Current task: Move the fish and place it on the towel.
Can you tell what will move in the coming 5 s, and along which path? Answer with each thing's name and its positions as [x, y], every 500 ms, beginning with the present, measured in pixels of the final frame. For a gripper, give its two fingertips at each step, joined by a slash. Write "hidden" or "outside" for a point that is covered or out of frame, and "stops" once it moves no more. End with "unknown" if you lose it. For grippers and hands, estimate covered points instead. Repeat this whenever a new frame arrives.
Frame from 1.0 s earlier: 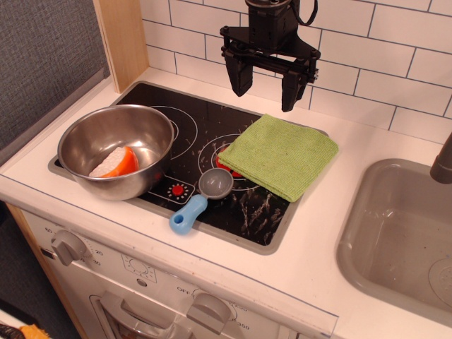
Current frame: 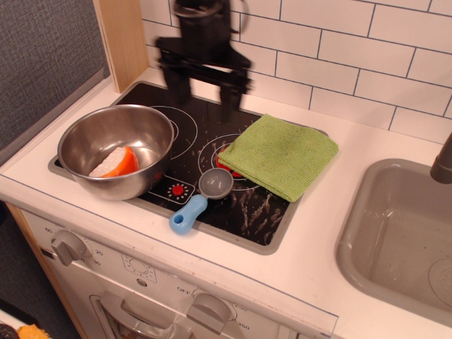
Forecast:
orange and white salmon sushi toy: [115, 164] [115, 164] [115, 164] [110, 173] [105, 176] [141, 140] [177, 104] [228, 125] [280, 145] stops
black robot gripper: [181, 105]/[227, 121] [104, 113]/[150, 128] [89, 150]/[134, 167] [89, 175]/[133, 186] [89, 181]/[126, 191] [123, 143]/[163, 154] [157, 105]/[201, 118] [206, 118]/[250, 133] [254, 131]/[299, 148] [248, 117]/[296, 133] [244, 109]/[294, 124]

